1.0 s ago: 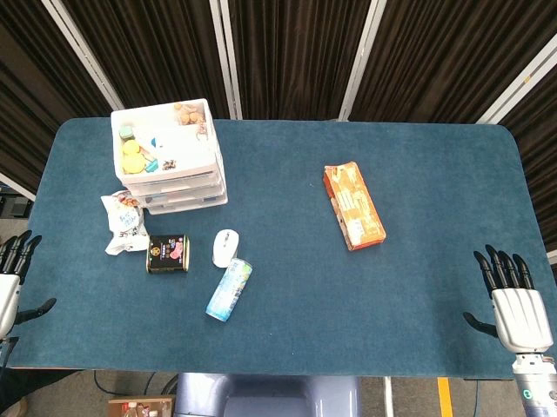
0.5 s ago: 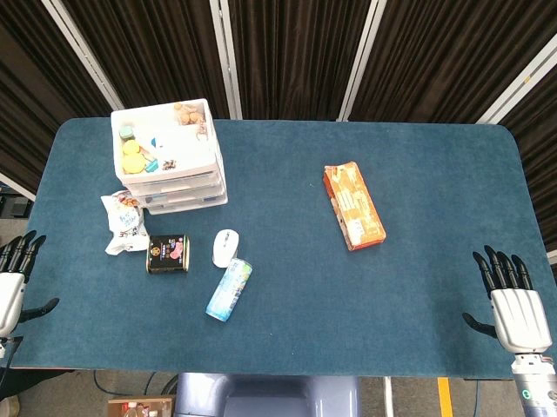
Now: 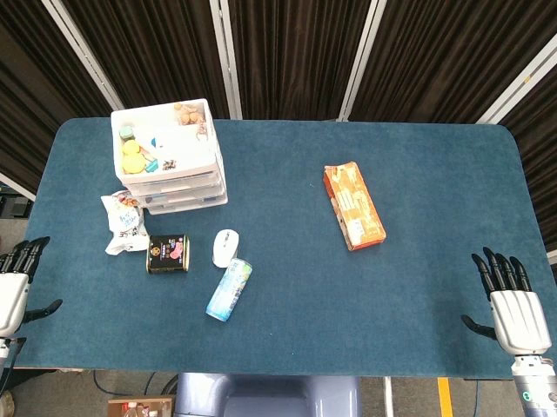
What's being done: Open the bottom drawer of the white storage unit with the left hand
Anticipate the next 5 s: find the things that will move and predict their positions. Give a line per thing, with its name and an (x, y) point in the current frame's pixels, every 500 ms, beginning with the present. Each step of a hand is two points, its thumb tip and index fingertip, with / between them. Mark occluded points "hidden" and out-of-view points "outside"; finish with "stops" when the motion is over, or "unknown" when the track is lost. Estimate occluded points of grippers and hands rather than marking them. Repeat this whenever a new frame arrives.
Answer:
left robot hand: (61, 301)/(49, 237) (81, 266)/(83, 231) (132, 243)/(128, 213) (173, 227)/(170, 202) (183, 224)/(179, 200) (193, 222)/(192, 199) (198, 219)/(196, 196) (203, 220)/(204, 200) (202, 232)/(201, 211) (197, 244)/(202, 217) (191, 235)/(200, 207)
right robot hand: (462, 316)/(473, 255) (458, 319)/(467, 256) (455, 320)/(464, 257) (453, 319)/(463, 255) stops

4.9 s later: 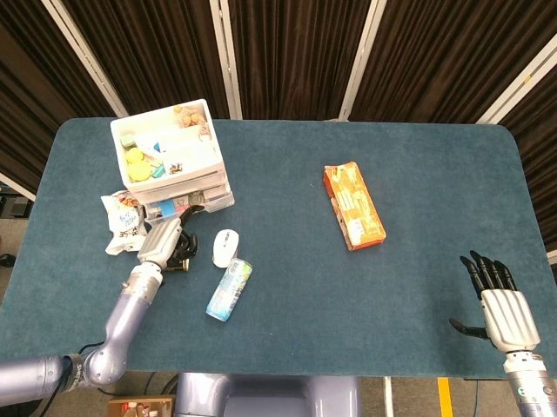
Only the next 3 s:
clear plastic drawer: (186, 191) (186, 191) (188, 194) (189, 200) (190, 206) (190, 213) (191, 215)
left robot hand: (193, 235)/(204, 208) (182, 232)/(187, 205) (184, 235)/(191, 214) (187, 238)/(197, 223) (189, 243)/(201, 228) (186, 243)/(196, 220) (163, 269)/(166, 217)

